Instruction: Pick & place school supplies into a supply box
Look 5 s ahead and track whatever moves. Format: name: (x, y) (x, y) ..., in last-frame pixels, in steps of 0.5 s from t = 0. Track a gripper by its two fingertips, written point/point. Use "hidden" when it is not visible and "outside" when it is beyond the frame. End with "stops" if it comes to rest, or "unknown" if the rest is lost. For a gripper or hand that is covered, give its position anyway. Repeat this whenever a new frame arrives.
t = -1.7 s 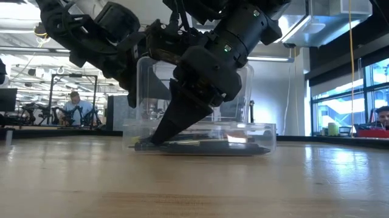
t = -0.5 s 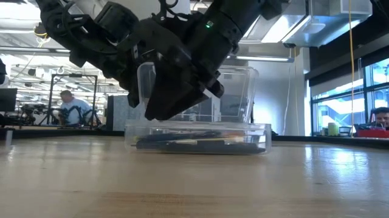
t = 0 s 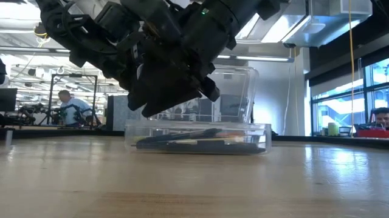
clear plastic supply box with hinged lid: (198, 113) (199, 114) (190, 128) (186, 131) stops
black pen: (179, 136) (179, 136) (170, 136) (166, 136) stops
robot's left gripper: (172, 98)/(172, 98) (170, 97)/(170, 97) (154, 109)/(154, 109) (147, 116)/(147, 116) (146, 118)/(146, 118) (148, 119)/(148, 119) (146, 119)/(146, 119) (146, 111)/(146, 111) (155, 91)/(155, 91) (179, 108)/(179, 108) (187, 131)/(186, 131)
robot's right gripper: (132, 108)/(144, 114) (140, 68)/(154, 83) (214, 12)/(218, 25) (209, 88)/(210, 87) (203, 112)/(203, 111) (206, 116)/(205, 116) (209, 124)/(207, 123) (211, 126)/(210, 125) stops

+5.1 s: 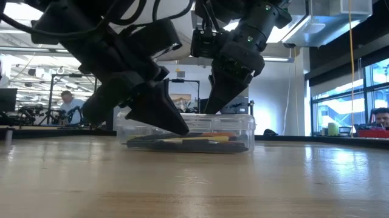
robot's left gripper: (187, 132)/(187, 132) (192, 119)/(192, 119) (168, 95)/(168, 95) (159, 116)/(159, 116) (157, 116)/(157, 116) (158, 93)/(158, 93) (129, 19)/(129, 19) (104, 30)/(104, 30) (100, 46)/(100, 46) (104, 50)/(104, 50) (105, 51)/(105, 51)
robot's right gripper: (214, 129)/(213, 128) (211, 135)/(209, 133) (212, 135)/(210, 134) (213, 135)/(210, 134) (214, 136)/(212, 135) (210, 116)/(208, 117) (245, 47)/(242, 52) (279, 60)/(275, 65) (293, 63)/(290, 68) (302, 63)/(298, 68) (309, 51)/(305, 56)

